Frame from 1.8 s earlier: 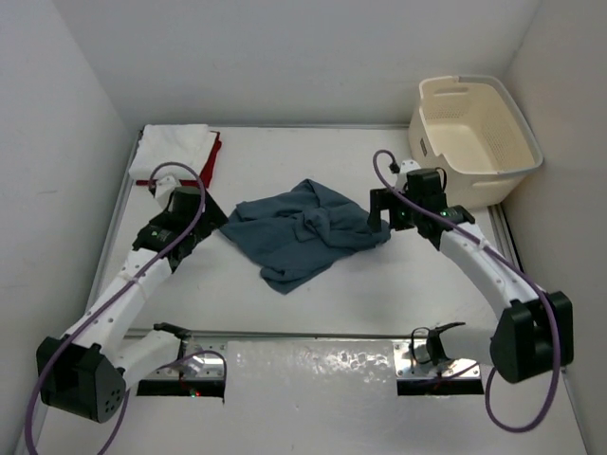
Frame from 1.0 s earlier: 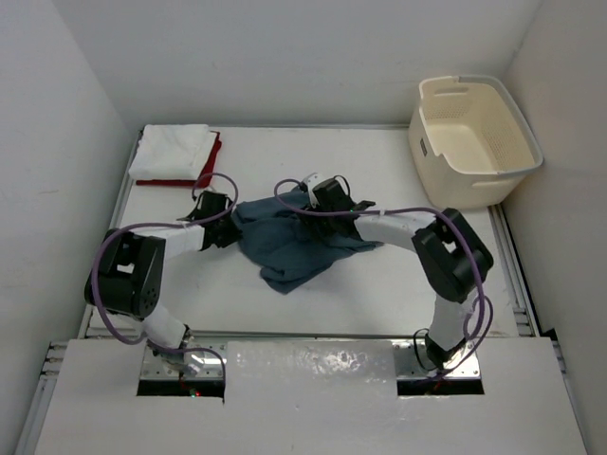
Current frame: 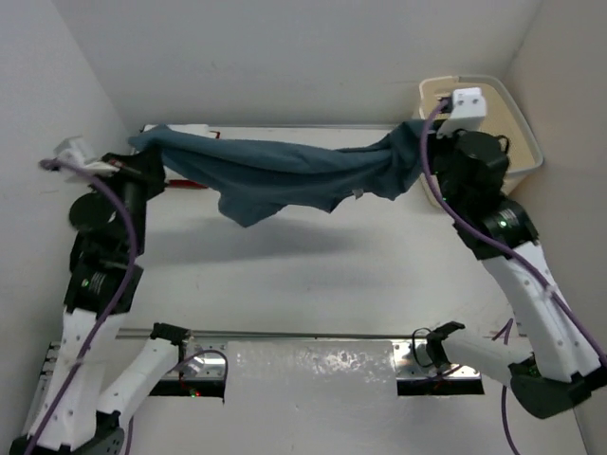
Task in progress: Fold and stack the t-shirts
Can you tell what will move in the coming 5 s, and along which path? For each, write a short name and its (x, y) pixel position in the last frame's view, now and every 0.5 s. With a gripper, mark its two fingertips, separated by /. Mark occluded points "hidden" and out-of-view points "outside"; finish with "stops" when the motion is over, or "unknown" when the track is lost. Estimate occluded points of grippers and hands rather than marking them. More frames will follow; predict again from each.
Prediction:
dark teal t-shirt: (284, 171) (310, 217) (325, 243) (330, 249) (330, 249) (331, 249) (331, 248) (331, 248) (331, 248) (321, 224) (300, 173)
robot's left gripper: (156, 145)/(158, 144) (170, 145)/(171, 144) (206, 218)/(235, 200) (192, 228)/(217, 205) (201, 246)/(226, 224) (204, 244)/(228, 224) (205, 251)/(228, 231) (195, 259)/(216, 242) (211, 236)/(212, 235) (210, 212)/(211, 211) (170, 127)/(171, 126)
robot's right gripper: (434, 135)/(435, 135) (478, 121)/(479, 121) (387, 187)/(418, 180) (296, 263)/(315, 233) (294, 339)/(297, 305) (289, 328)/(290, 323) (293, 298)/(294, 296) (296, 289)/(297, 286) (300, 283)/(301, 281) (339, 227)/(340, 227) (436, 132)/(438, 132)

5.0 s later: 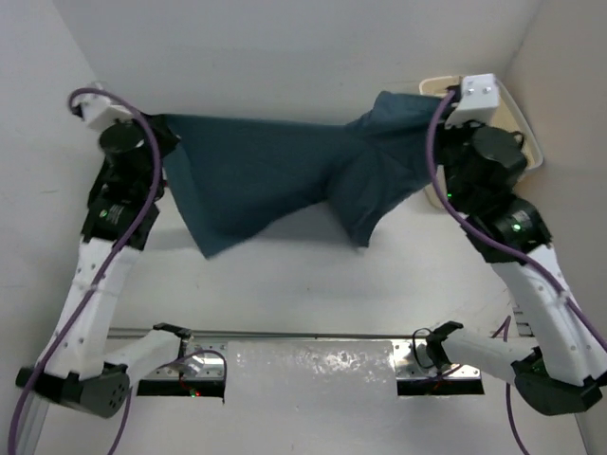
dark teal t-shirt: (298, 169) (305, 202) (311, 235) (322, 264) (326, 272) (324, 269) (317, 242) (314, 216) stops
robot's left gripper: (157, 117)/(159, 115) (29, 84)/(31, 83) (109, 68)/(111, 67) (206, 171)/(225, 164) (220, 170)/(251, 158) (242, 202)/(271, 196) (226, 178)/(253, 170) (227, 169)/(255, 162) (185, 221)/(214, 199) (185, 287)/(208, 263) (202, 264)/(203, 263)
robot's right gripper: (450, 119)/(452, 119) (559, 92)/(562, 91) (499, 61)/(501, 61) (377, 157)/(403, 143) (372, 183)/(404, 176) (380, 233)/(410, 230) (360, 198)/(388, 195) (354, 180)/(381, 174) (344, 255)/(370, 232) (359, 317)/(381, 291) (364, 328)/(386, 303)

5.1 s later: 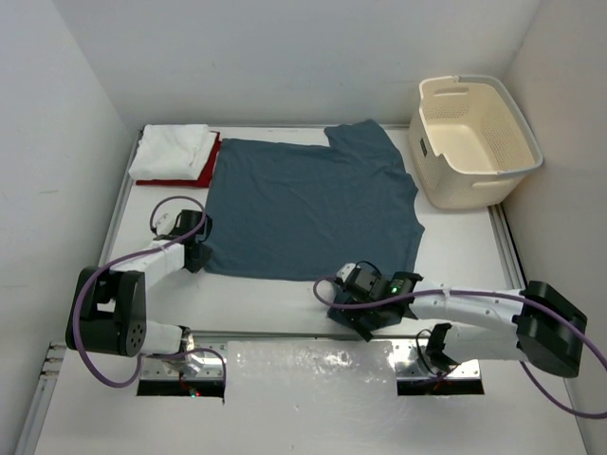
dark teal t-shirt: (313, 214) (313, 214) (315, 210) (313, 200) (311, 193) (310, 190) (310, 187) (310, 187) (310, 187) (311, 205) (309, 247)
robot's left gripper: (202, 263)/(203, 262) (202, 263)/(203, 262) (202, 253)/(203, 251) (204, 221)/(205, 219) (204, 206)/(205, 205) (202, 201)/(203, 200) (203, 198)/(209, 191) (194, 193)/(217, 169) (214, 214)/(239, 196) (210, 230)/(235, 211) (192, 289)/(219, 267)
robot's right gripper: (364, 331)/(385, 305) (364, 332)/(378, 315) (367, 299)/(368, 298) (367, 236)/(368, 236) (372, 203)/(373, 202) (379, 176)/(380, 176) (374, 170)/(376, 169) (363, 187)/(392, 174) (366, 230)/(396, 223) (373, 248)/(402, 249) (374, 297)/(405, 300)

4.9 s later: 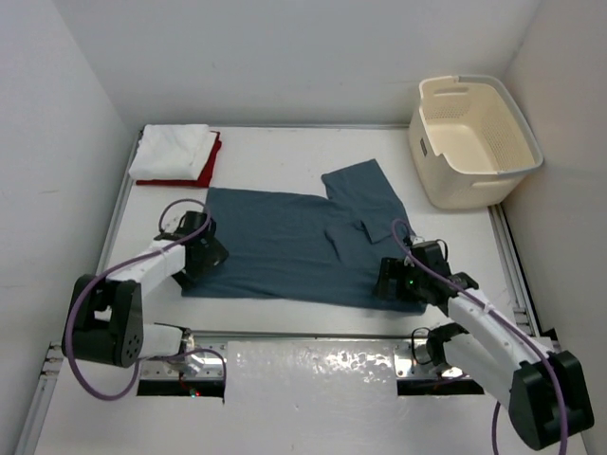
dark teal t-shirt: (309, 246) (309, 248) (309, 248) (309, 248) (309, 248) (309, 248) (309, 248) (309, 248) (309, 248) (308, 254) (307, 266)
robot's left gripper: (195, 283)/(221, 261) (190, 226)/(217, 203) (195, 220)/(221, 199) (194, 218)/(220, 198) (200, 202)/(227, 184) (205, 185)/(223, 175) (211, 194)/(214, 192) (213, 193)/(214, 193) (213, 194)/(215, 194) (206, 198)/(207, 198) (196, 227)/(197, 226)
robot's right gripper: (373, 294)/(404, 297) (357, 249)/(387, 251) (345, 244)/(374, 246) (347, 214)/(377, 215) (352, 164)/(381, 163) (354, 159)/(383, 158) (355, 160)/(382, 159) (362, 168)/(382, 168) (371, 167)/(372, 167) (392, 184)/(393, 184) (413, 236)/(414, 236)

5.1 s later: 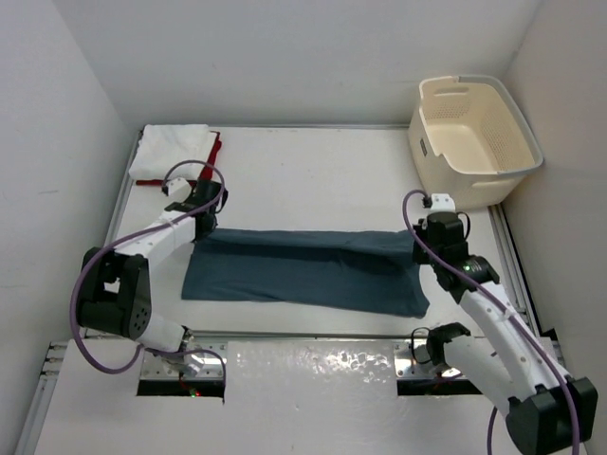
dark teal t-shirt: (306, 269) (306, 270) (306, 270) (306, 265) (298, 242) (299, 240) (305, 234) stops
robot's left gripper: (195, 233)/(197, 232) (181, 266)/(205, 249) (199, 235)/(229, 216) (214, 267)/(244, 253) (233, 294)/(265, 279) (267, 313)/(301, 304) (276, 293)/(311, 285) (255, 270)/(291, 261) (245, 313)/(278, 305) (252, 325)/(273, 321) (266, 323)/(269, 323)
robot's right gripper: (416, 245)/(417, 245) (394, 286)/(421, 288) (381, 270)/(413, 274) (369, 255)/(400, 261) (321, 168)/(348, 171) (284, 154)/(308, 156) (294, 147)/(318, 149) (309, 143)/(339, 135) (331, 324)/(348, 292) (329, 337)/(345, 309) (333, 331)/(340, 320)

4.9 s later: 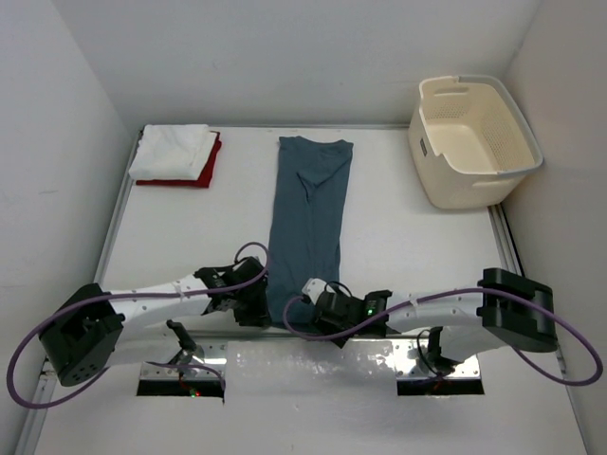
dark teal t-shirt: (307, 233) (309, 229) (310, 208) (310, 199) (310, 197) (310, 197) (311, 196) (311, 195) (311, 195) (312, 197) (309, 215)
robot's left gripper: (263, 324)/(270, 322) (274, 317)/(276, 316) (292, 247)/(294, 247) (289, 209)/(291, 209) (292, 200)/(293, 199) (281, 200)/(293, 196) (261, 199)/(292, 189) (257, 251)/(283, 244) (274, 248)/(280, 246) (278, 248)/(279, 248) (274, 255)/(276, 255)
robot's right gripper: (332, 334)/(343, 316) (333, 322)/(334, 321) (342, 265)/(343, 264) (337, 222)/(338, 221) (335, 206)/(336, 206) (335, 205)/(340, 203) (329, 214)/(357, 203) (330, 251)/(357, 248) (327, 248)/(344, 248) (332, 255)/(333, 255) (339, 269)/(339, 268)

